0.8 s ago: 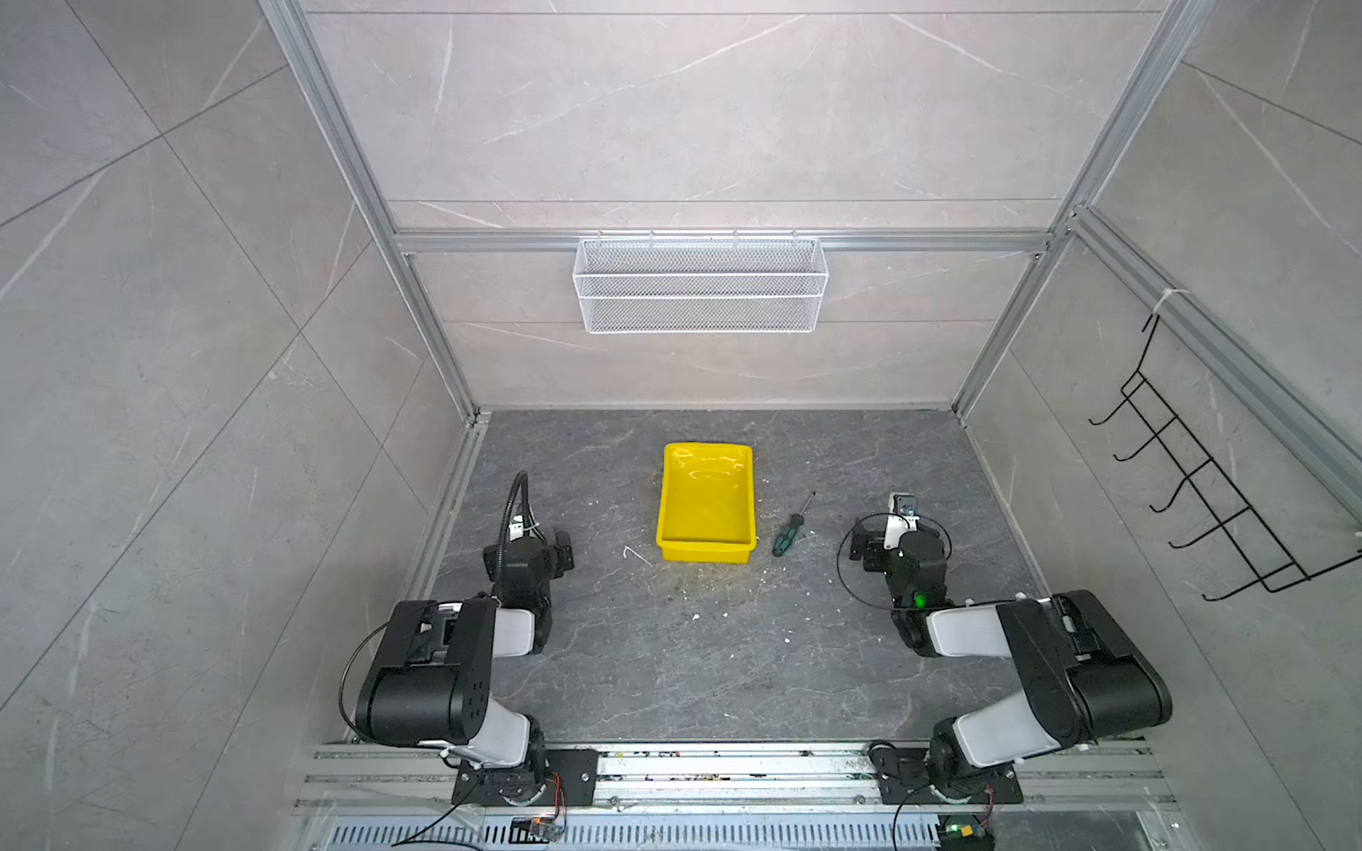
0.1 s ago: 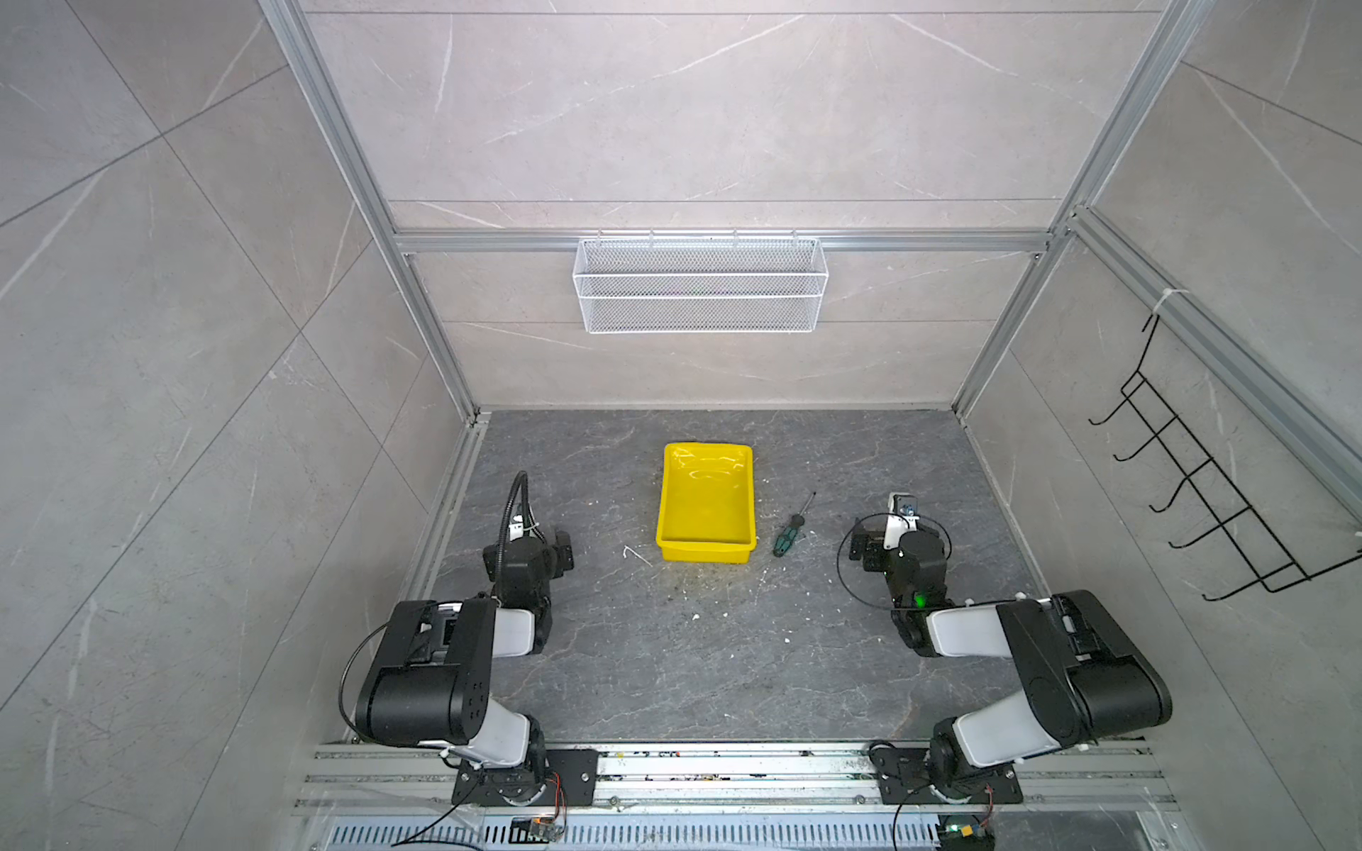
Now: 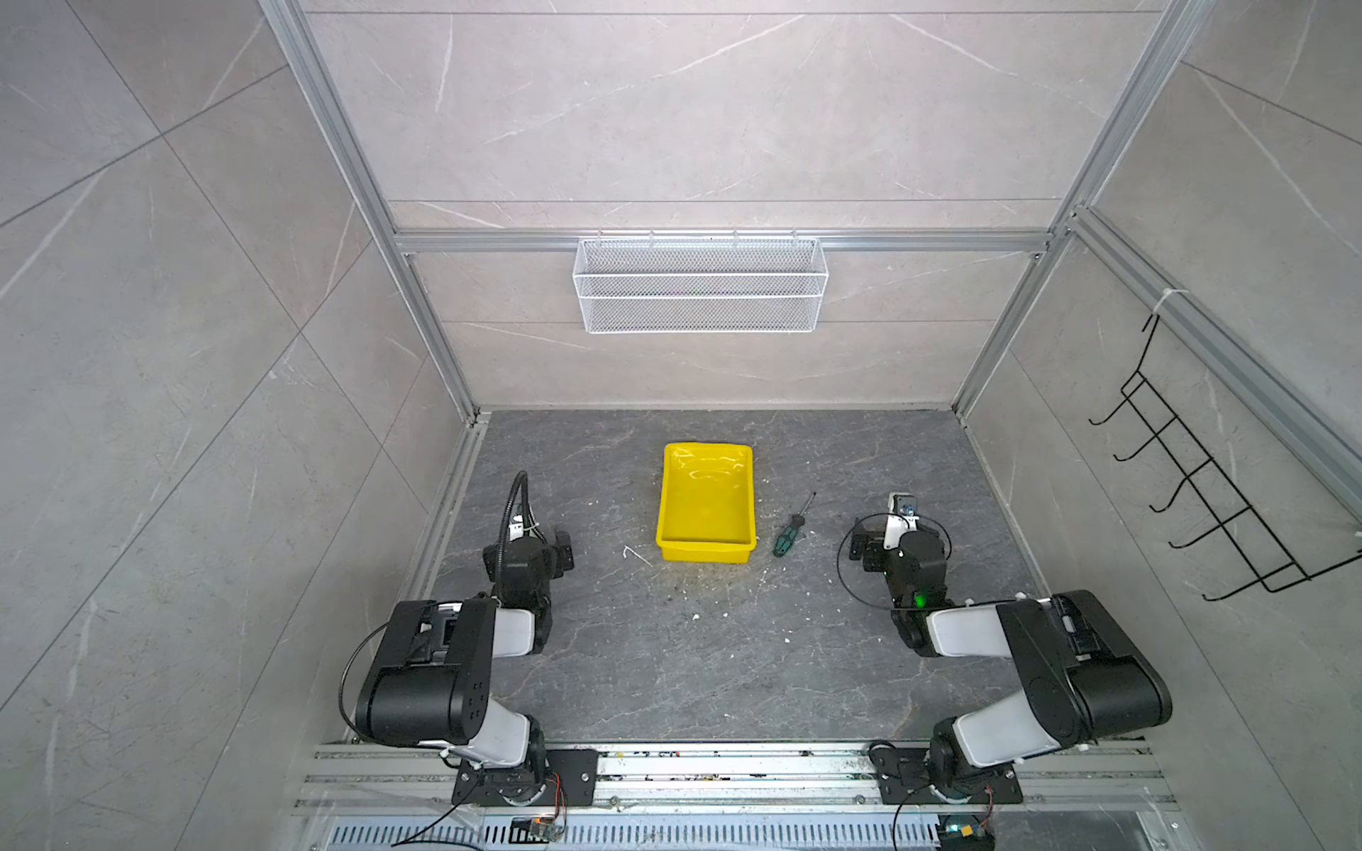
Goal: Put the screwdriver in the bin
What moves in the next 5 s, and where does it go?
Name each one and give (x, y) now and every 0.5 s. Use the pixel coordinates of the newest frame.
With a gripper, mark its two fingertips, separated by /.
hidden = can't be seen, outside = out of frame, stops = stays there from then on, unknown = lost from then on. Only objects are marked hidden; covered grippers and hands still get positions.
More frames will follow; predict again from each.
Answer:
left gripper: (494, 557)/(566, 551) (494, 557)/(566, 551) (538, 506)/(571, 524) (555, 540)/(574, 568) (549, 559)/(567, 584) stops
right gripper: (858, 540)/(928, 545) (859, 540)/(929, 545) (881, 512)/(916, 492) (835, 521)/(853, 488) (797, 528)/(819, 515) (779, 534)/(803, 537) (787, 538)/(804, 543) (779, 514)/(792, 519) (703, 513)/(716, 516) (680, 513)/(693, 515) (676, 512)/(695, 514)

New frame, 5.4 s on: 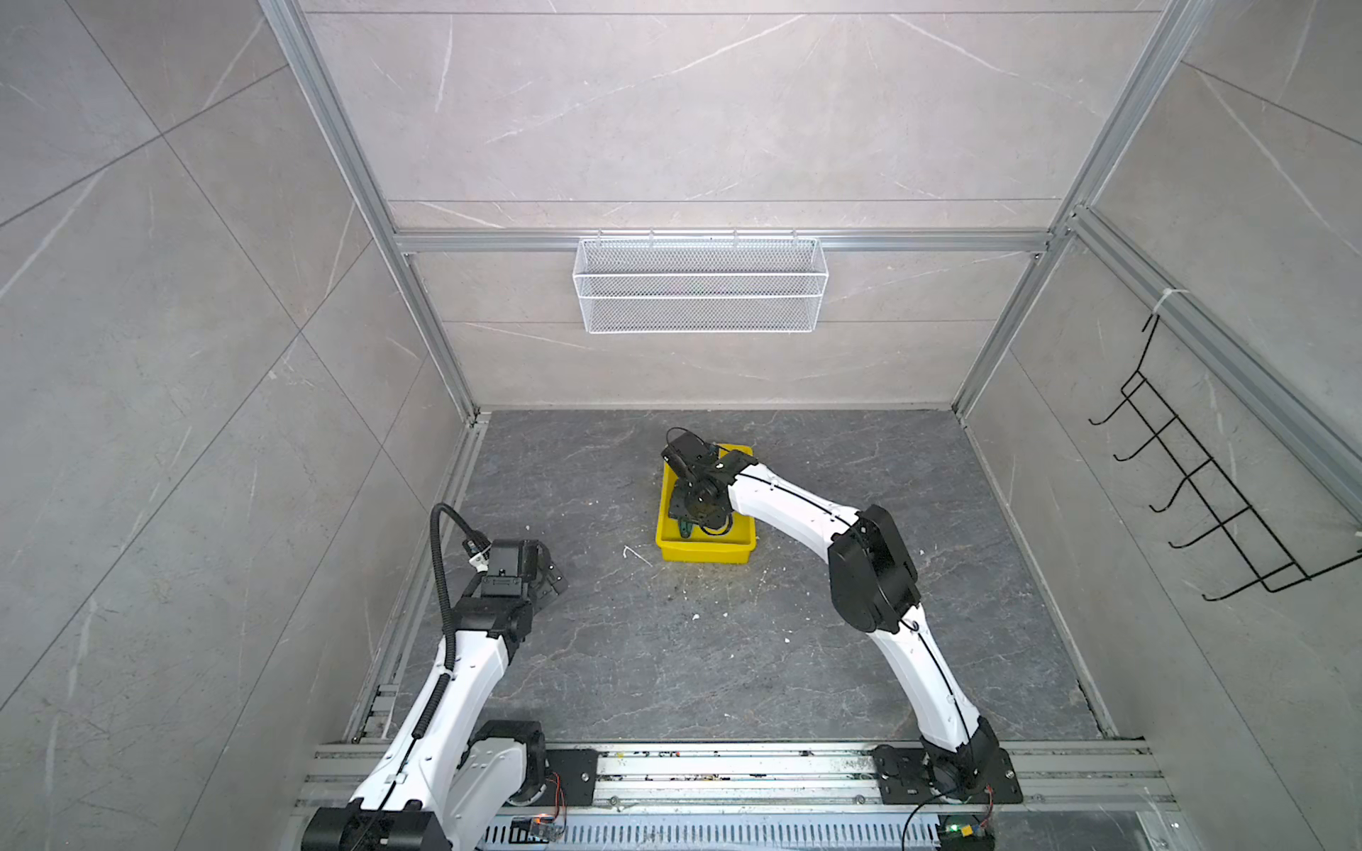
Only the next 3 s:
left gripper: (545, 564)/(562, 587) (544, 564)/(561, 588) (543, 564)/(558, 589) (546, 563)/(562, 588) (555, 549)/(574, 575) (543, 543)/(582, 558) (511, 562)/(577, 560)
right gripper: (673, 511)/(698, 513) (724, 500)/(750, 502) (841, 552)/(878, 549) (857, 548)/(913, 550) (862, 547)/(928, 551) stops

